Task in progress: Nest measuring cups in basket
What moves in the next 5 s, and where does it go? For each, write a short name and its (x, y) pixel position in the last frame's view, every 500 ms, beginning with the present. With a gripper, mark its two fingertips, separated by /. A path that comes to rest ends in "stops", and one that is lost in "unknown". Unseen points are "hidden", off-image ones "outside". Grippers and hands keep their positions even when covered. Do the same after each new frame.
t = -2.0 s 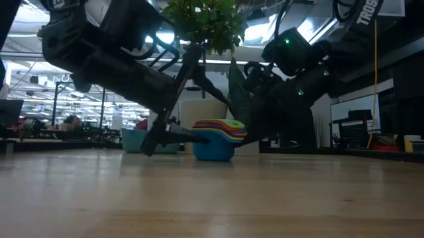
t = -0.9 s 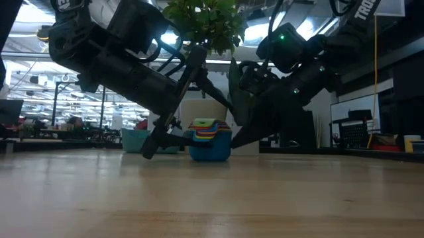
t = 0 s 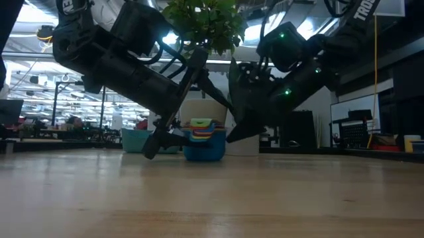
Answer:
stack of colorful measuring cups: (205, 140) (201, 140) (201, 140) (202, 138) (203, 136) (206, 125) (210, 114) (193, 78) (150, 93) (138, 110) (139, 109)
robot's left gripper: (214, 146)/(233, 111) (214, 145)/(233, 111) (214, 145)/(233, 110) (217, 140)/(230, 116) (219, 136)/(228, 120) (221, 132)/(226, 124) (227, 121)/(231, 112) (208, 73)/(211, 64) (165, 84)/(167, 77) (152, 106)/(155, 100) (153, 105)/(156, 99)
robot's right gripper: (227, 148)/(229, 147) (225, 162)/(227, 161) (225, 163)/(227, 162) (225, 163)/(227, 162) (225, 163)/(227, 162) (225, 163)/(227, 162) (240, 162)/(240, 160) (248, 135)/(248, 134) (247, 133)/(247, 133) (245, 131)/(246, 131) (242, 128)/(243, 129)

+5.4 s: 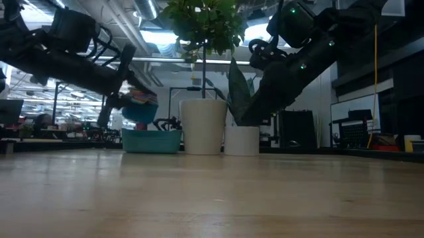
stack of colorful measuring cups: (140, 107) (144, 117) (145, 122) stops
robot's left gripper: (154, 104)/(156, 97) (162, 111)/(165, 105) (161, 120)/(164, 114) (160, 121)/(164, 114) (159, 122)/(163, 114) (158, 123)/(163, 113) (158, 123)/(163, 114) (159, 123)/(164, 114) (162, 115)/(166, 106) (161, 117)/(165, 107) (158, 121)/(165, 106)

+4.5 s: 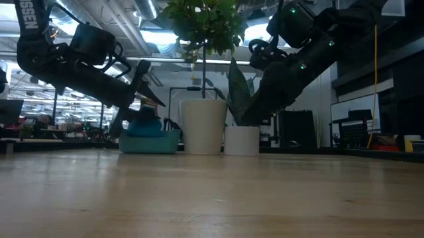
stack of colorful measuring cups: (144, 123) (144, 124) (145, 124) (145, 125) (143, 126) (142, 133) stops
robot's left gripper: (161, 117)/(165, 107) (158, 121)/(165, 106) (160, 121)/(167, 103) (160, 122)/(167, 104) (157, 130)/(165, 112) (155, 135)/(165, 117) (156, 134)/(165, 116) (151, 138)/(161, 120) (142, 133)/(151, 113) (145, 124)/(152, 103) (143, 130)/(151, 108)

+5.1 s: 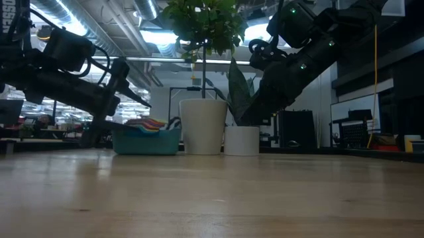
robot's left gripper: (143, 129)/(151, 108) (135, 139)/(146, 117) (137, 140)/(148, 121) (139, 139)/(148, 121) (137, 141)/(147, 122) (129, 133)/(136, 106) (181, 51)/(166, 26) (180, 25)/(166, 8) (148, 24)/(133, 9) (123, 44)/(105, 30) (117, 31)/(96, 16)
robot's right gripper: (241, 127)/(242, 127) (241, 127)/(242, 127) (241, 127)/(242, 127) (241, 127)/(242, 127) (241, 127)/(242, 127) (241, 127)/(242, 127) (241, 127)/(242, 127) (241, 127)/(241, 126) (235, 100)/(235, 103) (271, 24)/(268, 30) outside

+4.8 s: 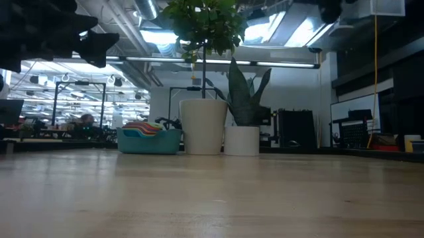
robot's left gripper: (119, 36)/(99, 21) (110, 18)/(88, 1) (102, 22)/(77, 4) (104, 28)/(80, 12) (104, 34)/(81, 20) (105, 36)/(83, 23) (105, 39)/(83, 26) (105, 40)/(83, 27) (106, 49)/(84, 37) (113, 58)/(97, 48) (112, 58)/(97, 48)
robot's right gripper: outside/(297, 7) outside outside outside/(359, 3) (349, 23)/(343, 29) (343, 36)/(336, 42) (341, 44)/(335, 49) (340, 63)/(334, 68) (340, 67)/(334, 72) stops

